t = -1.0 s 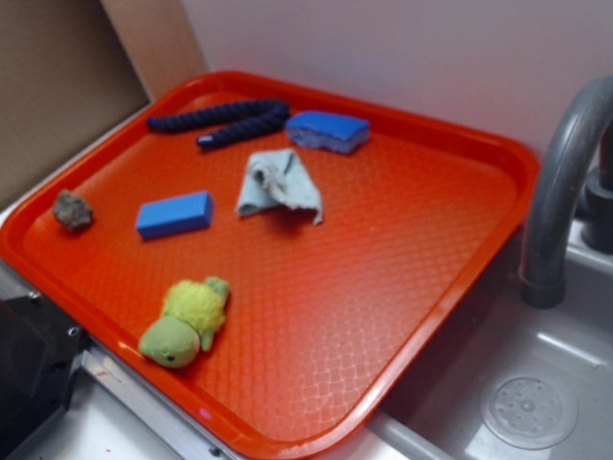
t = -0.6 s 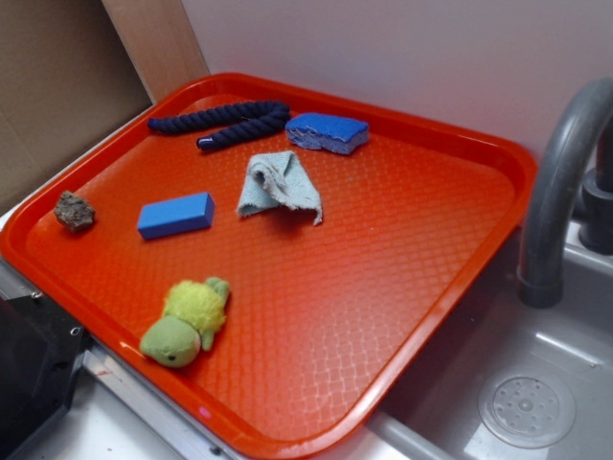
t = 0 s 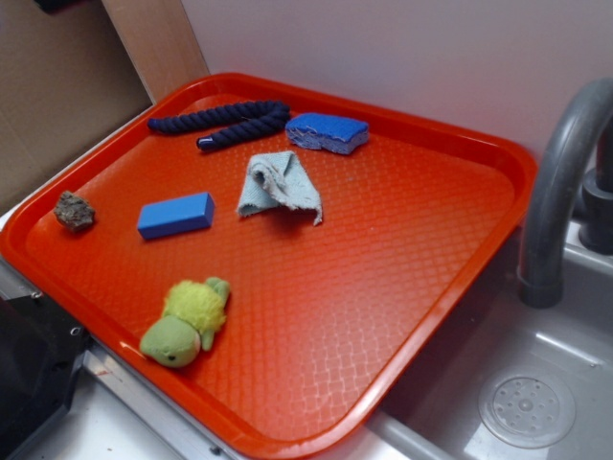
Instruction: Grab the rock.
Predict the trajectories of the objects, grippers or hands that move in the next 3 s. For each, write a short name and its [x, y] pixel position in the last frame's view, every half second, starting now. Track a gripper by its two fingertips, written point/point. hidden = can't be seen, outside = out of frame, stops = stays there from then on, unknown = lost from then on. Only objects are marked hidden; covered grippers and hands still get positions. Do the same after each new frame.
brown rock: [74, 211] [74, 211] [74, 211] [74, 211] [80, 212] [82, 201] [103, 136]
robot gripper: [0, 29]/[48, 10] [23, 112]/[85, 89] [46, 162]/[104, 143] [42, 196]/[98, 181] [55, 214]/[102, 202] [64, 202]/[103, 197] [89, 130]/[124, 136]

